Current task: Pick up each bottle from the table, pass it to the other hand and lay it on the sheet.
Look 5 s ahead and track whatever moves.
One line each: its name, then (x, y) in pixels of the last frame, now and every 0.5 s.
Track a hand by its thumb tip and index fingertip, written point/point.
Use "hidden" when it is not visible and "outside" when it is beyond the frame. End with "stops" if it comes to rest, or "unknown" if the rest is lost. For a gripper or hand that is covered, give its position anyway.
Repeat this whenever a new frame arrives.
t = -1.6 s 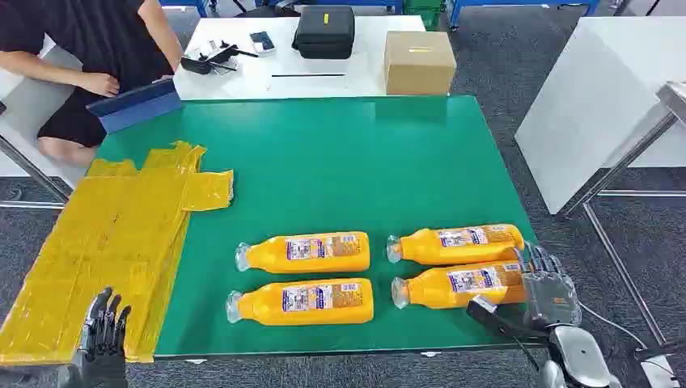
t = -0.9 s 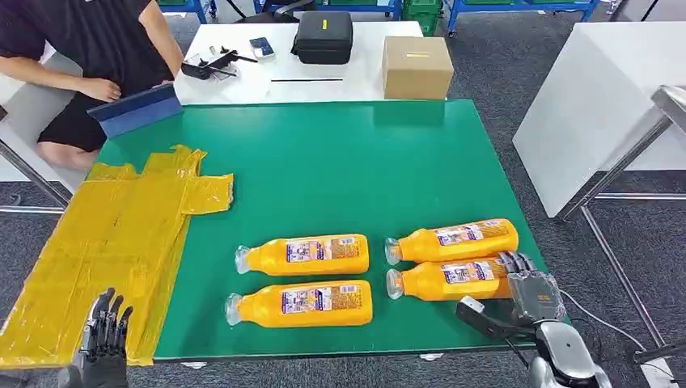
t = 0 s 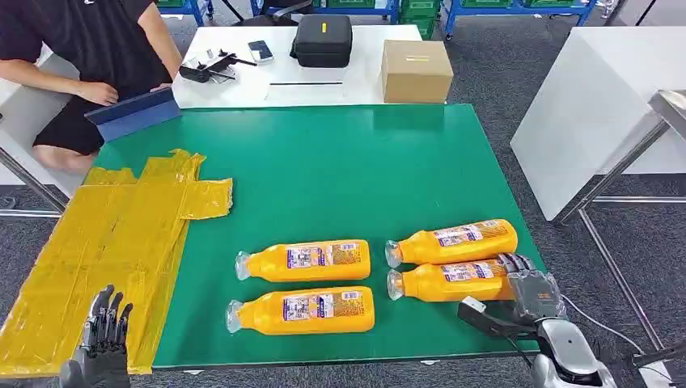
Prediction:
orange detergent bottle: (459, 280) (436, 296) (414, 313) (416, 282) (376, 211) (317, 221) (286, 211) (193, 198) (132, 231) (129, 240) (140, 235)
orange detergent bottle: (304, 310) (288, 313) (272, 317) stops
left robot hand: (122, 319)/(131, 304) (127, 317)/(135, 302) (132, 315)/(140, 301) (138, 311)/(146, 291) (142, 310)/(147, 263) (138, 294)/(132, 239) (161, 281)/(145, 230) (171, 263)/(169, 214) (179, 258)/(175, 198) (170, 262)/(168, 202) (172, 260)/(171, 200)
right robot hand: (488, 304)/(499, 256) (480, 319)/(483, 261) (473, 334)/(466, 266) (480, 309)/(482, 236) (422, 244)/(435, 179) (367, 252)/(364, 193) (340, 242)/(336, 183) (270, 226)/(263, 162) (224, 251)/(212, 190) (220, 262)/(207, 203) (226, 258)/(214, 202)
human hand on the left: (114, 90)/(115, 101) (116, 86)/(117, 96) (118, 81)/(119, 92) (118, 80)/(119, 91) (120, 80)/(121, 91) (114, 86)/(114, 98) (96, 117)/(92, 131) (91, 121)/(84, 137) stops
human hand on the right: (161, 85)/(150, 90) (163, 80)/(152, 86) (165, 76)/(153, 82) (164, 75)/(153, 81) (166, 75)/(155, 81) (166, 73)/(154, 79) (165, 73)/(153, 80) (161, 60)/(153, 67) (158, 7)/(166, 13) (154, 1)/(162, 5) (151, 1)/(160, 6)

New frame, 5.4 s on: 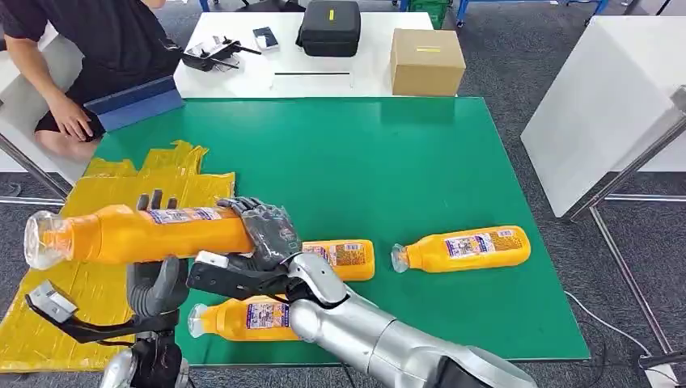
orange detergent bottle: (145, 234) (143, 247) (128, 263) (125, 269) (126, 269) (128, 261) (121, 248) (145, 222) (170, 197) (152, 206) (141, 222)
left robot hand: (173, 257)/(174, 198) (169, 258)/(185, 214) (155, 268)/(176, 232) (151, 275)/(174, 241) (152, 277)/(177, 241) (154, 270)/(176, 232) (158, 259)/(163, 220) (170, 240)/(177, 198) (182, 220)/(192, 177) (157, 225)/(168, 185) (146, 240)/(158, 201)
right robot hand: (228, 256)/(218, 201) (223, 267)/(211, 214) (214, 283)/(200, 232) (209, 292)/(196, 235) (204, 303)/(203, 224) (247, 275)/(259, 194) (345, 262)/(364, 170) (364, 273)/(384, 177) (384, 284)/(404, 185) (388, 296)/(408, 198) (386, 298)/(403, 200)
human hand on the left: (90, 125)/(84, 139) (89, 125)/(83, 139) (78, 121)/(67, 138) (81, 89)/(65, 101) (90, 51)/(84, 60) (99, 41)/(91, 47) (95, 20)/(86, 32) (101, 47)/(90, 59) (108, 73)/(95, 86) (106, 81)/(95, 96) (93, 91)/(88, 104)
human hand on the right: (151, 1)/(160, 6) (148, 3)/(156, 11) (145, 16)/(154, 25) (119, 62)/(121, 76) (138, 72)/(141, 85) (139, 71)/(142, 84) (138, 71)/(140, 84) (126, 74)/(130, 87) (114, 77)/(120, 90) stops

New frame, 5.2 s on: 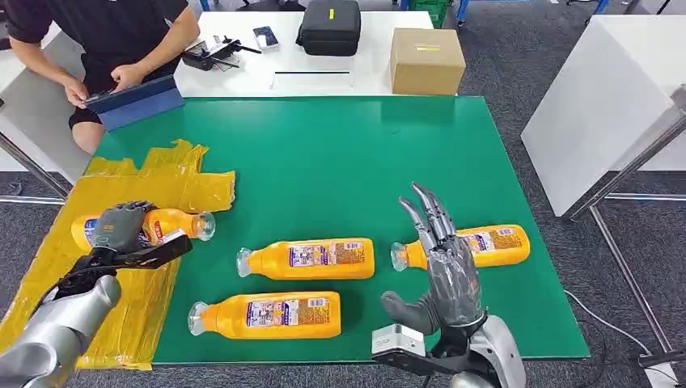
orange detergent bottle: (139, 228) (153, 224) (166, 221) (177, 218) stops
left robot hand: (145, 247)/(155, 207) (151, 234)/(159, 190) (158, 221)/(162, 174) (132, 222)/(128, 167) (39, 273)/(18, 203) (33, 314)/(16, 241) outside outside (32, 327)/(20, 254) (20, 316)/(24, 239) (0, 298)/(30, 214)
right robot hand: (385, 297)/(401, 199) (387, 289)/(404, 192) (389, 281)/(407, 186) (397, 274)/(418, 184) (437, 280)/(463, 203) (477, 295)/(510, 226) (495, 298)/(526, 231) (509, 294)/(529, 230) (494, 300)/(504, 237) (490, 302)/(494, 240) (498, 299)/(498, 237)

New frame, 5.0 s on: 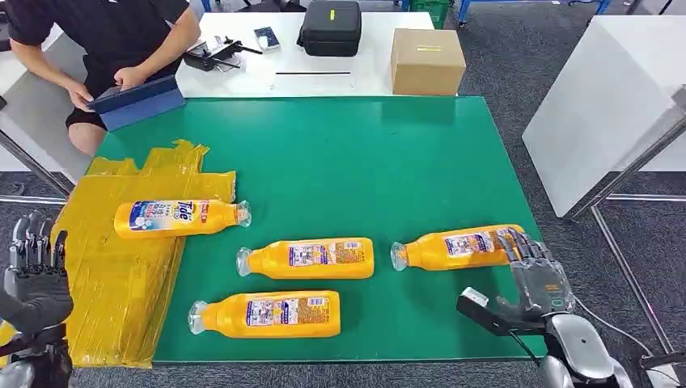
orange detergent bottle: (464, 249) (464, 249) (464, 249) (464, 249) (464, 249) (464, 249) (463, 247) (462, 243) (458, 239) (454, 235) (449, 230)
left robot hand: (0, 298)/(30, 214) (0, 281)/(31, 211) (0, 302)/(24, 223) (0, 282)/(30, 214) (0, 271)/(35, 210) (0, 275)/(34, 210) (0, 288)/(26, 215) (0, 309)/(14, 222) (31, 306)/(34, 227) (54, 306)/(47, 233) (46, 315)/(34, 244)
right robot hand: (498, 299)/(498, 237) (528, 295)/(534, 233) (522, 278)/(531, 215) (504, 281)/(513, 224) (488, 284)/(497, 227) (482, 282)/(483, 225) (477, 276)/(476, 219) (472, 266)/(476, 209) (473, 260)/(475, 212) (473, 255)/(473, 214) (470, 249)/(469, 208)

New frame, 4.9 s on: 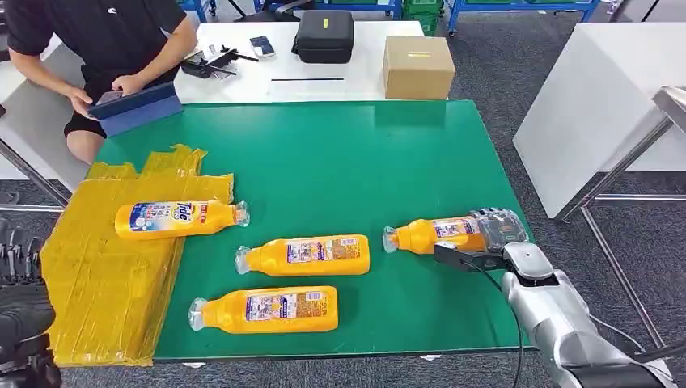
orange detergent bottle: (451, 234) (441, 213) (441, 184) (394, 165) (316, 152) (241, 147) (180, 178) (135, 228) (133, 238) (159, 212) (171, 195)
left robot hand: (49, 311)/(38, 239) (31, 332)/(21, 265) (51, 321)/(42, 251) (83, 287)/(74, 225) (124, 238)/(114, 191) (156, 201)/(146, 164) (152, 212)/(147, 162) (128, 260)/(123, 201) (111, 270)/(106, 215) (85, 290)/(92, 248) (121, 271)/(131, 223)
right robot hand: (472, 253)/(471, 212) (463, 233)/(463, 189) (475, 207)/(480, 153) (437, 193)/(439, 135) (364, 186)/(359, 126) (295, 185)/(285, 126) (241, 210)/(228, 156) (209, 248)/(190, 198) (206, 251)/(188, 201) (223, 229)/(210, 180) (234, 217)/(222, 169)
human hand on the left: (91, 102)/(92, 118) (100, 85)/(93, 99) (100, 81)/(92, 94) (99, 79)/(91, 92) (99, 79)/(91, 92) (98, 78)/(91, 92) (98, 74)/(91, 88) (100, 73)/(92, 87) (98, 76)/(89, 89) stops
human hand on the right: (111, 86)/(121, 95) (115, 79)/(122, 89) (113, 75)/(118, 88) (113, 73)/(116, 88) (113, 72)/(116, 87) (113, 72)/(116, 87) (111, 70)/(119, 85) (111, 70)/(120, 85) (109, 71)/(115, 86) stops

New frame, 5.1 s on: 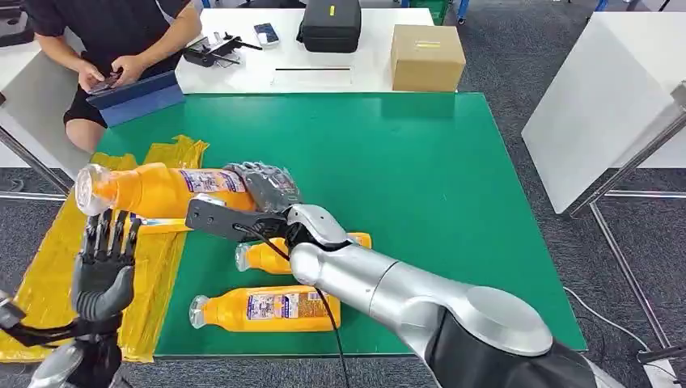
orange detergent bottle: (174, 192) (171, 196) (175, 199) (176, 199) (176, 203) (170, 209) (166, 212) (163, 209) (163, 206) (157, 203) (153, 201)
left robot hand: (129, 267)/(138, 219) (175, 223)/(173, 162) (203, 224)/(205, 166) (210, 220)/(214, 168) (221, 218)/(225, 175) (216, 220)/(218, 180) (213, 223)/(216, 182) (210, 222)/(209, 180) (208, 220)/(207, 177) (204, 218)/(203, 174) (200, 217)/(199, 171)
right robot hand: (236, 214)/(224, 167) (235, 227)/(221, 175) (236, 229)/(222, 174) (237, 229)/(223, 173) (237, 234)/(223, 177) (232, 239)/(218, 181) (229, 242)/(215, 184) (222, 246)/(213, 178) (218, 247)/(212, 175) (215, 242)/(208, 168) (212, 239)/(205, 163)
human hand on the left: (103, 78)/(92, 91) (97, 72)/(89, 86) (96, 66)/(90, 81) (96, 64)/(90, 80) (97, 67)/(89, 80) (99, 68)/(89, 81) (99, 69)/(89, 81) (98, 69)/(89, 81) (99, 69)/(90, 81) stops

